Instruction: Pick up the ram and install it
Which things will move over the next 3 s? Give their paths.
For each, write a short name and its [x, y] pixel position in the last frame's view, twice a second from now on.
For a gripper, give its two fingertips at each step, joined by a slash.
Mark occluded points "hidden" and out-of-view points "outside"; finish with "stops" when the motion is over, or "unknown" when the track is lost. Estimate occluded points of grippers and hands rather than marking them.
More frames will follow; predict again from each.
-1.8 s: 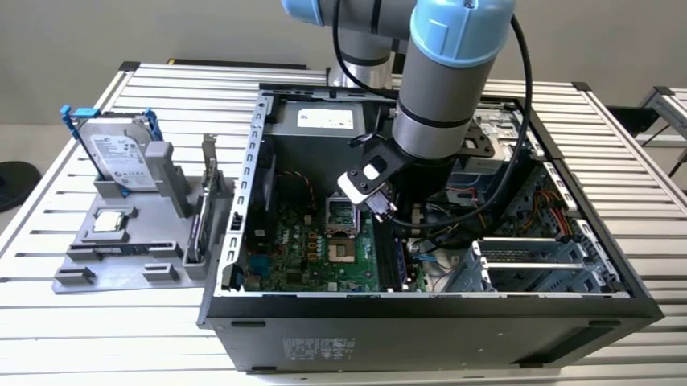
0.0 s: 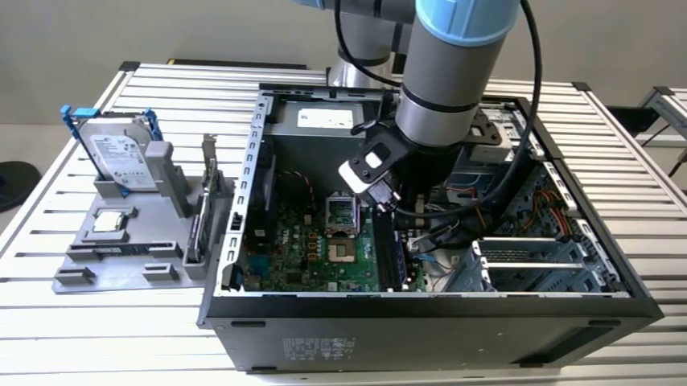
gripper: [401, 226]/[401, 226] [403, 220]/[403, 220] [404, 217]/[404, 217] [405, 214]/[405, 214] stops

